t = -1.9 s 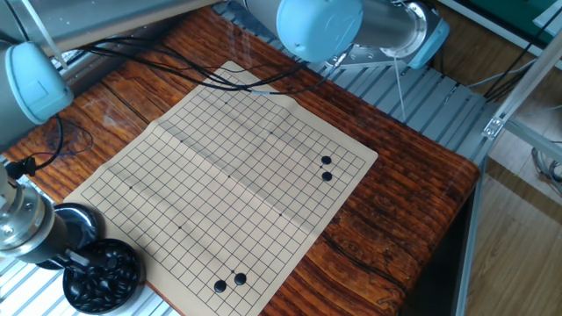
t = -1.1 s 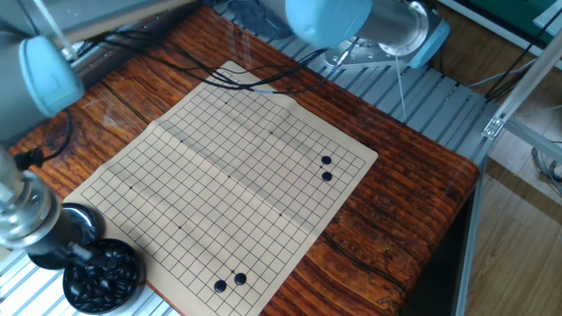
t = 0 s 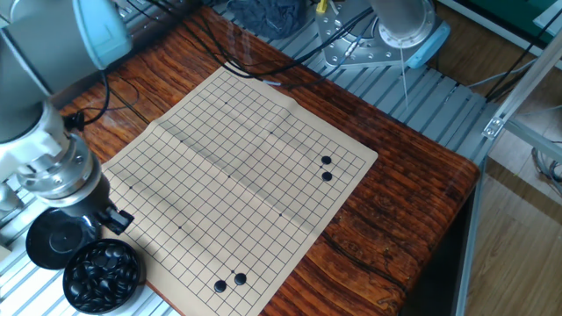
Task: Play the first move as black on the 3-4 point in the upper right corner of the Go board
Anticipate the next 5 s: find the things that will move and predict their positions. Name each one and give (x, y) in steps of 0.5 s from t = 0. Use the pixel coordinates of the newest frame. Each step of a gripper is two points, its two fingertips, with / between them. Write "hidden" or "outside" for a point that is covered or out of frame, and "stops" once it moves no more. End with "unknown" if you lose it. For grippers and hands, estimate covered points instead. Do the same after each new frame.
black Go stone: (118, 228) (111, 229) (123, 216) (146, 194) (154, 182) (150, 181) (154, 171) (175, 149) (184, 138) (179, 137) (174, 137)
gripper: (121, 230)/(120, 229) (112, 229)/(112, 229) (122, 220)/(122, 220) (147, 196)/(146, 196) (157, 183)/(157, 182) (149, 183)/(148, 182) (150, 180)/(150, 180) (170, 155)/(169, 155) (190, 139)/(190, 139) (183, 137)/(183, 137) (174, 139)/(174, 139)

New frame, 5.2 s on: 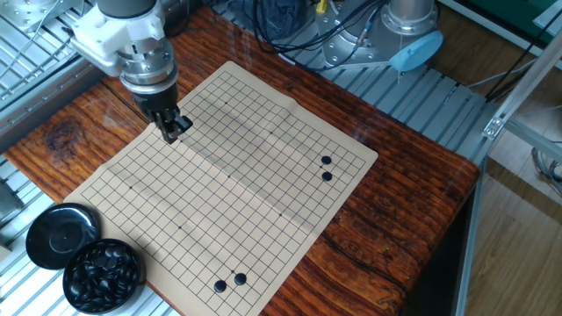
black Go stone: (171, 138) (171, 140) (187, 123) (205, 116) (221, 106) (218, 98) (213, 98) (216, 98) (226, 96) (230, 95) (232, 95)
gripper: (172, 140)/(171, 140) (171, 143)/(171, 142) (187, 124)/(187, 123) (206, 117)/(205, 116) (220, 111)/(220, 111) (223, 101)/(223, 101) (212, 100)/(212, 99) (217, 102)/(217, 102) (226, 97)/(226, 97) (228, 94)/(228, 94) (232, 94)/(232, 94)

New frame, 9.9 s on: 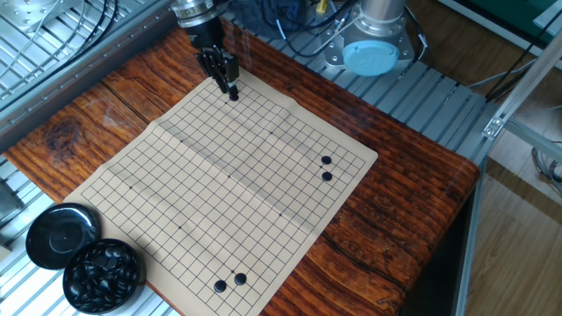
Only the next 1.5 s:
gripper: (236, 96)/(228, 94) (237, 92)/(229, 90) (233, 87)/(231, 86) (228, 86)/(227, 86)

